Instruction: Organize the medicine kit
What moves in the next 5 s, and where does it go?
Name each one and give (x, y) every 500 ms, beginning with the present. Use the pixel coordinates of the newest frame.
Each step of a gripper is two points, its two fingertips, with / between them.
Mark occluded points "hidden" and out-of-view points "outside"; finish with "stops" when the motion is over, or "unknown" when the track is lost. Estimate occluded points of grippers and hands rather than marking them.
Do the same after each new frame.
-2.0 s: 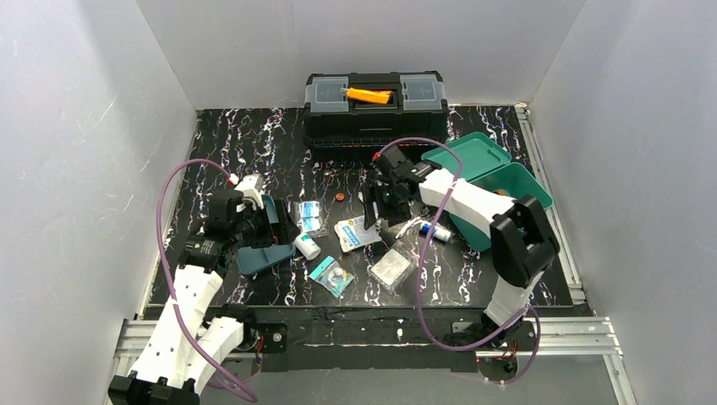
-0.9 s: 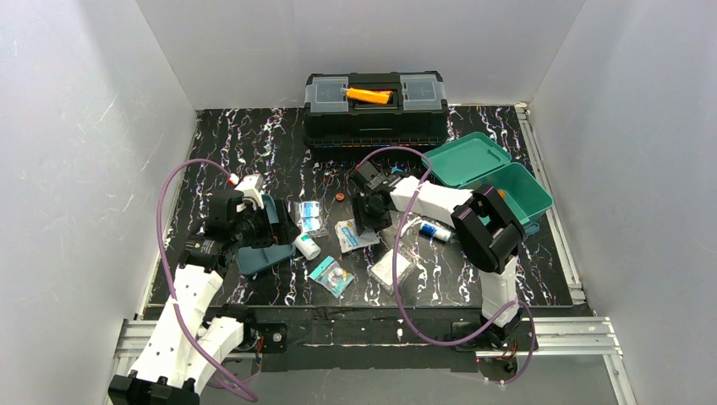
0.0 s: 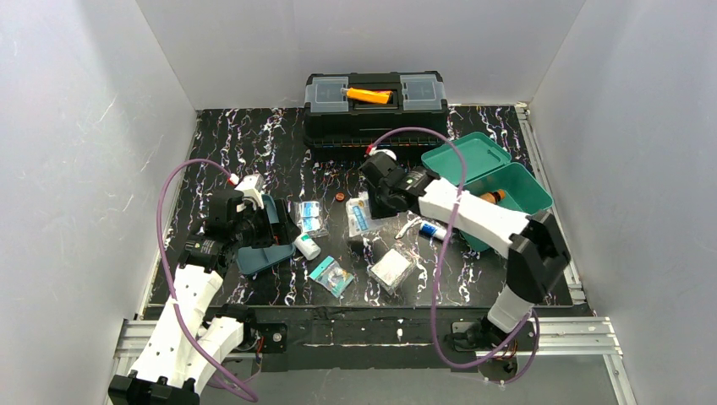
white and blue sachet: (366, 215) (421, 189) (472, 196) (488, 202) (485, 209) (482, 213) (484, 214) (485, 214) (485, 214) hidden (485, 214)
robot's right gripper: (376, 213)/(376, 213) (434, 190)/(434, 190) (495, 200)/(495, 200) (506, 212)/(506, 212) (490, 220)/(490, 220) (483, 219)/(488, 226) (491, 202)/(504, 217) (491, 182)/(509, 197) (437, 186)/(460, 191) (390, 230)/(415, 227) (358, 268)/(380, 257)

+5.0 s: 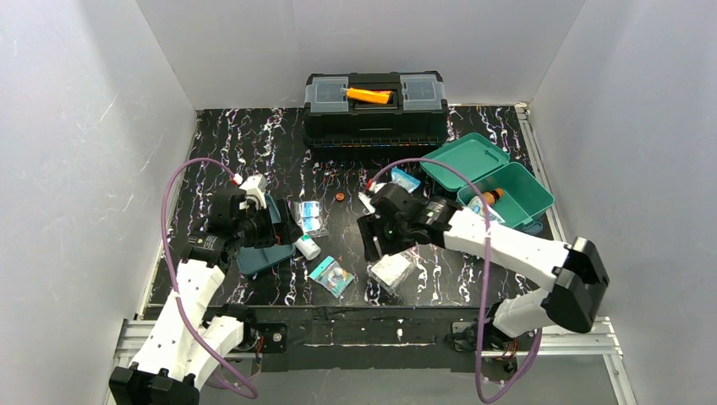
small teal-topped bag: (332, 276) (332, 276) (332, 276) (331, 276) (331, 276) (339, 272) (362, 264) (413, 219) (480, 195) (502, 200) (508, 210)
robot's right gripper: (365, 256)/(388, 248) (348, 276)/(368, 264) (336, 276)/(354, 264) (336, 276)/(354, 265) (334, 277)/(349, 267) (340, 276)/(344, 273) (351, 278)/(354, 276) (385, 251)/(388, 250) (455, 206)/(459, 207) (503, 203)/(506, 206) (516, 210)/(518, 212)

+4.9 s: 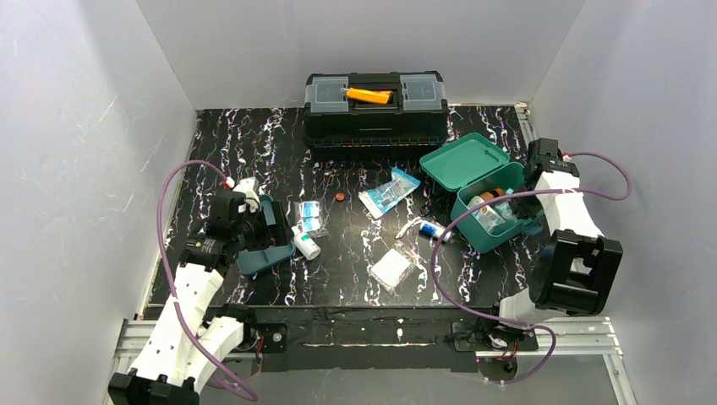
white roll with blue label: (436, 232) (436, 232) (436, 232) (436, 232) (436, 232) (436, 232) (436, 232) (434, 232) (431, 234) (428, 224) (452, 195)
robot's right gripper: (517, 213)/(520, 216) (518, 199)/(529, 211) (505, 180)/(523, 194) (450, 186)/(475, 188) (422, 208)/(447, 197) (417, 231)/(438, 214) (423, 234)/(444, 217) (425, 240)/(440, 227) (430, 233)/(431, 233) (431, 213)/(431, 212) (476, 185)/(476, 185)

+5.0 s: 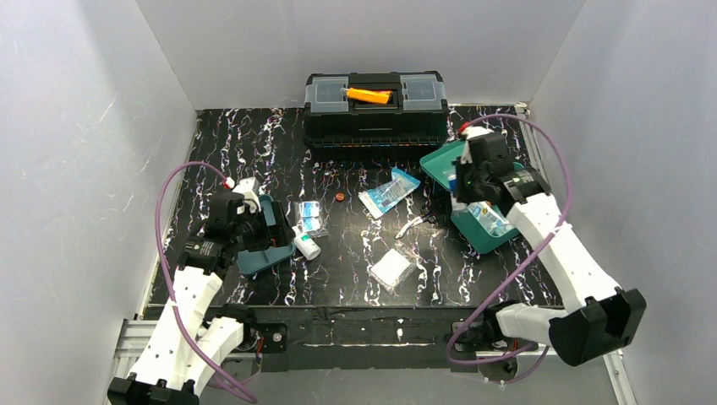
white roll with blue label: (455, 192) (492, 191) (500, 205) (503, 216) (504, 222) (504, 224) (504, 224) (504, 224) hidden hidden hidden
white bottle with green label: (307, 245) (307, 245) (307, 245) (307, 245) (307, 245) (307, 245) (307, 245) (307, 245) (307, 245) (304, 238) (300, 225)
robot's left gripper: (263, 234)/(294, 232) (263, 234)/(294, 232) (263, 234)/(294, 232) (263, 234)/(293, 232) (271, 229)/(300, 224) (286, 249)/(316, 236) (298, 263)/(326, 245) (304, 255)/(331, 238) (301, 253)/(324, 238) (307, 251)/(318, 245) (306, 242)/(317, 236)
robot's right gripper: (457, 192)/(458, 192) (494, 192)/(494, 192) (502, 209)/(503, 209) (501, 204)/(511, 215) (501, 183)/(515, 195) (464, 171)/(482, 176) (453, 194)/(472, 195) (448, 210)/(465, 209) (443, 214)/(459, 214) stops

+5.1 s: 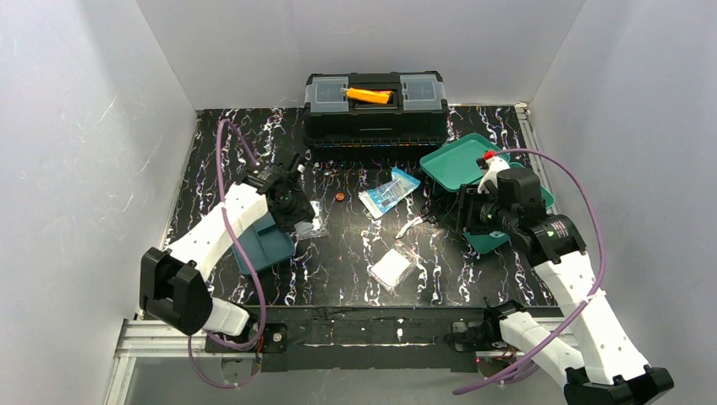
white bottle with green label: (299, 223) (278, 225) (277, 242) (277, 241) (279, 243) (279, 243) (275, 237) (261, 230) (247, 242) (245, 251) (244, 255)
robot's left gripper: (297, 226)/(309, 221) (276, 231)/(287, 227) (274, 245)/(286, 241) (273, 245)/(285, 241) (274, 249)/(285, 245) (274, 250)/(286, 246) (272, 244)/(283, 241) (252, 232)/(265, 229) (240, 251)/(252, 247) (240, 258)/(252, 255) (235, 261)/(256, 256)
robot's right gripper: (443, 218)/(458, 218) (441, 223)/(456, 223) (438, 228)/(454, 228) (436, 231)/(452, 232) (434, 232)/(450, 232) (432, 233)/(449, 233) (431, 234)/(448, 234) (430, 235)/(446, 235) (427, 236)/(444, 236) stops

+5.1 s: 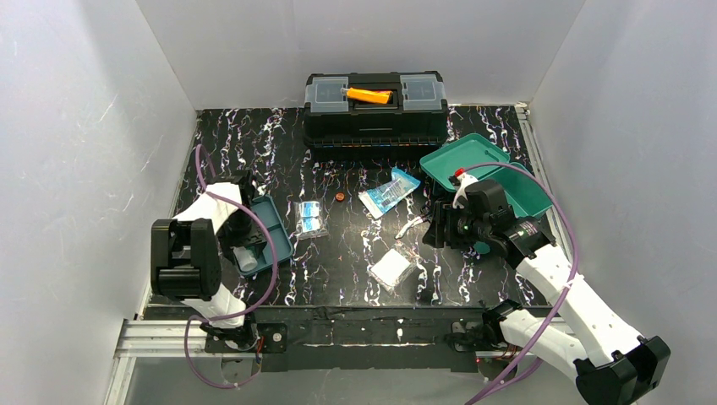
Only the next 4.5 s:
long blue swab packet: (389, 192) (389, 192) (389, 192) (389, 192) (389, 192) (389, 192) (389, 192) (388, 194) (385, 198) (436, 196)
robot's left gripper: (236, 261)/(256, 257) (229, 253)/(256, 246) (239, 238)/(271, 228) (274, 230)/(302, 229) (278, 232)/(305, 233) (282, 234)/(308, 235) (282, 236)/(309, 237) stops
robot's right gripper: (422, 237)/(440, 237) (422, 236)/(440, 235) (416, 232)/(435, 228) (396, 222)/(420, 221) (379, 194)/(406, 202) (378, 183)/(401, 195) (385, 183)/(403, 196) (391, 190)/(391, 190) (389, 192)/(389, 192) (421, 182)/(421, 182)

